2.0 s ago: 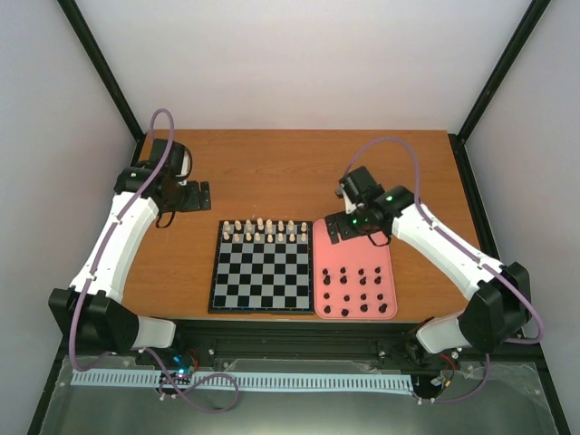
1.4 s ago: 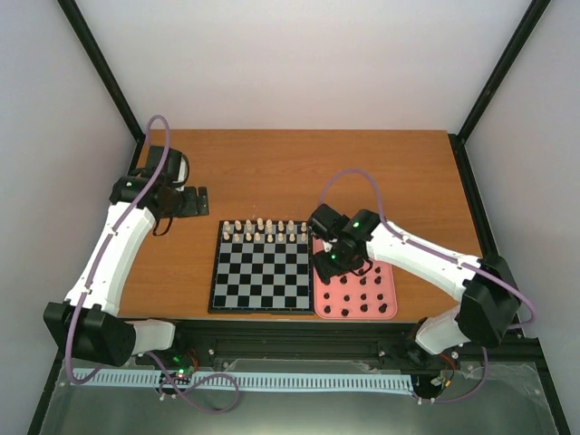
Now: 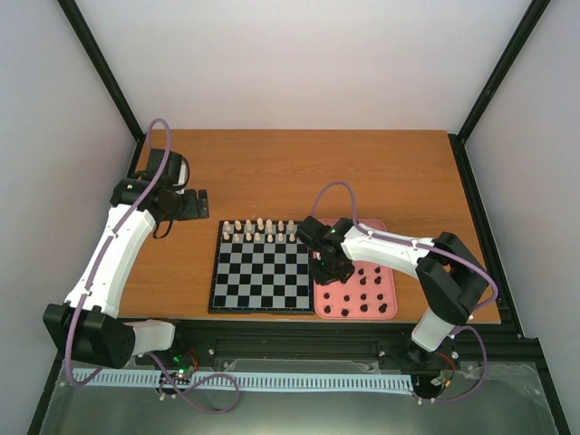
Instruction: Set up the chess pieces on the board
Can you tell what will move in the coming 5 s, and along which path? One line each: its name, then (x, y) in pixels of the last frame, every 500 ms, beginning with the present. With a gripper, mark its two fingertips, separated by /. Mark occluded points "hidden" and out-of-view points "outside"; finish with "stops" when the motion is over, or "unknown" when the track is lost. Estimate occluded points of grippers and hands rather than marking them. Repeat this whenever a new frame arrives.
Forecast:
tall black chess piece: (326, 280) hidden hidden hidden hidden hidden hidden hidden (266, 299) stops
robot's right gripper: (325, 280)/(330, 278) (324, 275)/(327, 274) (312, 271)/(315, 270) (276, 290)/(279, 289) (268, 300)/(271, 298) (265, 300)/(268, 297) (266, 299)/(268, 297) (264, 300)/(268, 296) (255, 302)/(273, 285) (304, 258)/(321, 252) (320, 266)/(329, 262)

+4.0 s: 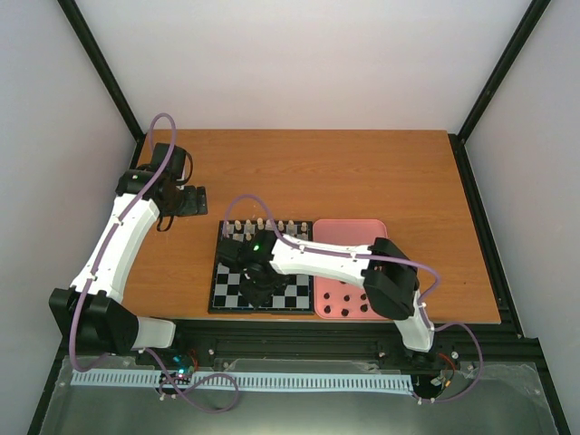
robot's left gripper: (164, 209)/(201, 206) (164, 210)/(201, 206) (163, 209)/(200, 206) (164, 210)/(201, 207) (165, 211)/(201, 208) (165, 212)/(201, 209) (139, 226)/(174, 212) (117, 239)/(149, 216) (120, 247)/(151, 222) stops
robot's right gripper: (255, 302)/(273, 285) (305, 259)/(321, 253) (320, 266)/(329, 262) (322, 272)/(330, 269) (326, 272)/(327, 272) (309, 263)/(310, 262) (258, 271)/(259, 270) (225, 287)/(226, 286) (223, 291)/(224, 290) stops

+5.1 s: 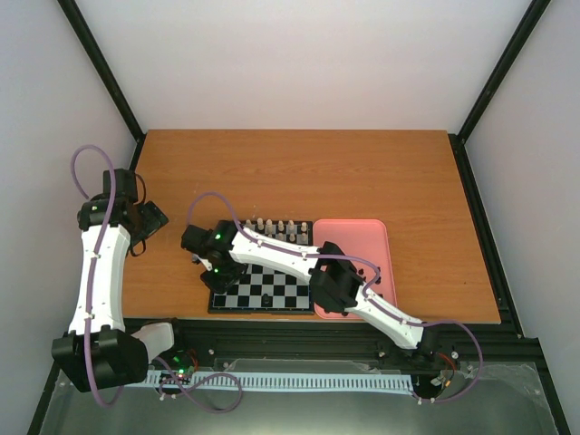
robot's left gripper: (125, 247)/(155, 222) (124, 247)/(155, 222) (123, 246)/(154, 222) (125, 245)/(156, 221) (127, 244)/(158, 221) (128, 244)/(159, 222) (128, 244)/(159, 222) (128, 244)/(159, 222) (131, 244)/(162, 223) (136, 244)/(166, 222) (136, 243)/(167, 221)
robot's right gripper: (219, 294)/(225, 288) (215, 295)/(225, 286) (230, 273)/(242, 264) (327, 258)/(340, 254) (339, 265)/(349, 262) (339, 267)/(346, 266) (343, 270)/(345, 269) (325, 254)/(327, 254) (247, 267)/(248, 266) (237, 292)/(238, 291) (231, 290)/(232, 289)

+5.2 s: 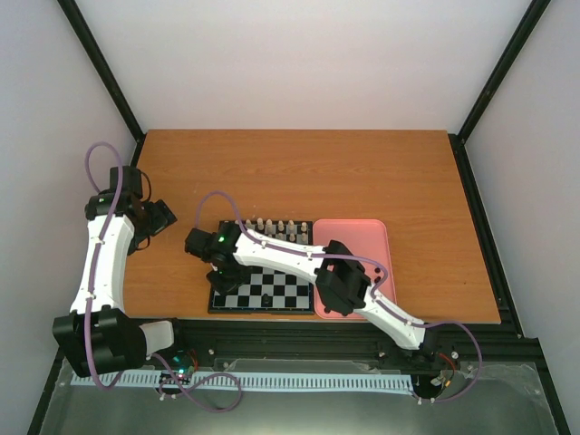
robot's right gripper: (230, 290)/(231, 289) (232, 290)/(233, 289) (229, 290)/(239, 283) (284, 252)/(298, 246) (351, 271)/(365, 270) (355, 269)/(367, 268) (358, 270)/(365, 270) (360, 266)/(361, 266) (343, 253)/(344, 253) (261, 266)/(263, 266) (244, 287)/(246, 286)

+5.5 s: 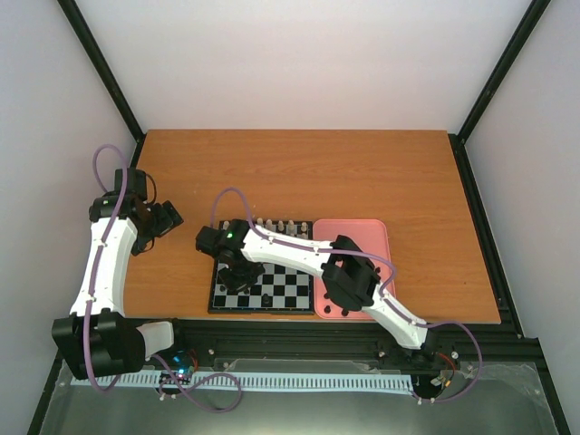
black pawn: (377, 270) (377, 270) (377, 270) hidden hidden (377, 270) (377, 270) (374, 274) (371, 281) stops
black chess piece: (377, 280) (377, 280) (377, 280) hidden hidden (377, 280) (377, 280) (381, 288) (388, 300) (390, 307) (391, 307)
robot's right gripper: (243, 289)/(244, 288) (241, 287)/(242, 286) (241, 288)/(242, 287) (238, 287)/(248, 281) (270, 261)/(282, 255) (360, 257)/(372, 258) (371, 259)/(382, 261) (372, 268)/(381, 270) (376, 269)/(376, 269) (372, 266)/(381, 268) (347, 261)/(360, 261)

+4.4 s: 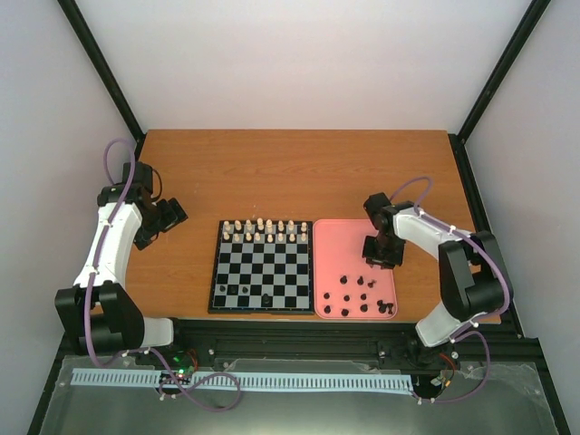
black pawn: (372, 284) (370, 285) (373, 285) (374, 286) hidden hidden hidden (382, 272) (379, 272) stops
robot's right gripper: (372, 265)/(381, 267) (347, 259)/(360, 259) (363, 264)/(376, 266) (369, 282)/(382, 284) (368, 284)/(380, 286) (370, 283)/(381, 285) (375, 274)/(386, 276) (358, 260)/(368, 261) (340, 269)/(350, 269) (335, 274)/(346, 274) (338, 277)/(349, 276)

